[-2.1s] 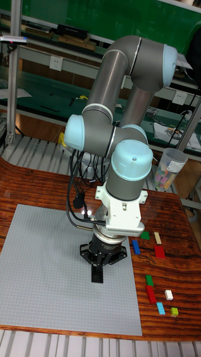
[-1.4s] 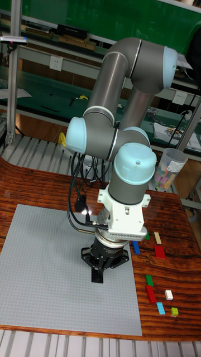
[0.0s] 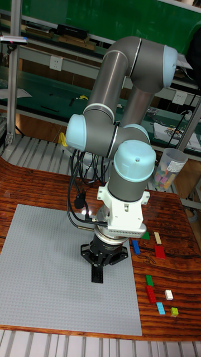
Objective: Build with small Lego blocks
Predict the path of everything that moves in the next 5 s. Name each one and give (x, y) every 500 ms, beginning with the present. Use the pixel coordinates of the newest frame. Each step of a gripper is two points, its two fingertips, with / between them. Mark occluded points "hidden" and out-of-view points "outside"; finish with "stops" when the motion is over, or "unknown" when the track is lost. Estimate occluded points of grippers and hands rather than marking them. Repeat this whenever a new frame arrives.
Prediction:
black two-finger gripper: (96, 273)/(100, 273) (96, 272)/(100, 272) (97, 271)/(100, 271) (97, 270)/(100, 270) (97, 270)/(100, 271) (97, 270)/(100, 271) (94, 269)/(97, 270) (93, 269)/(96, 270) (97, 270)/(101, 271) (102, 271)/(106, 272) (106, 270)/(109, 271)

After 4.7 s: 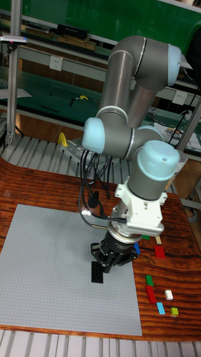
black two-finger gripper: (104, 272)/(107, 272) (107, 269)/(110, 270) (120, 268)/(124, 268) (125, 265)/(132, 266) (127, 262)/(138, 262) (129, 258)/(142, 259) (128, 253)/(141, 254) (127, 248)/(140, 249) (129, 247)/(142, 249) (131, 248)/(145, 249) (132, 248)/(143, 250)

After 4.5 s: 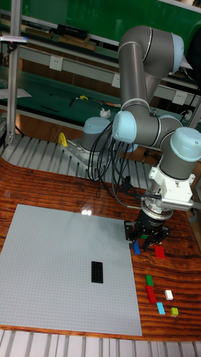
dark blue Lego brick: (136, 247) (136, 247) (136, 247) (137, 248) (139, 249) (140, 250) (138, 252) (130, 255) (123, 258) (118, 260) (112, 262)
black two-finger gripper: (131, 248)/(145, 249) (132, 248)/(143, 250) (132, 249)/(142, 250) (133, 250)/(141, 251) (135, 251)/(143, 252) (137, 252)/(144, 253) (134, 254)/(142, 255) (127, 257)/(135, 258) (119, 261)/(127, 262) (113, 263)/(122, 264) (108, 266)/(116, 267)

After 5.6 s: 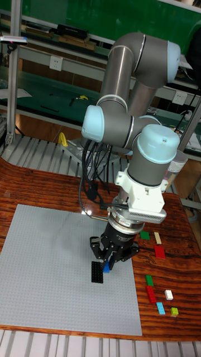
dark blue Lego brick: (106, 265) (100, 267) (100, 270) (101, 273) stops
black two-finger gripper: (102, 268)/(111, 269) (95, 271)/(104, 272) (95, 273)/(104, 274) (97, 276)/(105, 277) (97, 278)/(106, 279) (97, 277)/(105, 278) (96, 277)/(105, 277) (96, 276)/(105, 277) (96, 277)/(105, 278) stops

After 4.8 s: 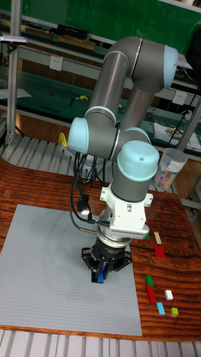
black two-finger gripper: (96, 278)/(105, 279) (96, 278)/(105, 279) (96, 279)/(105, 280) (96, 279)/(105, 279) (96, 278)/(105, 279) (96, 278)/(105, 279) (96, 278)/(105, 279) (95, 278)/(107, 279) (92, 278)/(110, 279) (91, 276)/(110, 278) (95, 274)/(107, 275)

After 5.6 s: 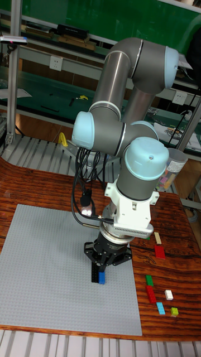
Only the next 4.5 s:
black two-finger gripper: (100, 271)/(103, 272) (100, 272)/(103, 272) (100, 273)/(103, 273) (101, 274)/(104, 275) (104, 278)/(107, 279) (105, 279)/(108, 280) (104, 279)/(107, 279) (103, 278)/(106, 279) stops

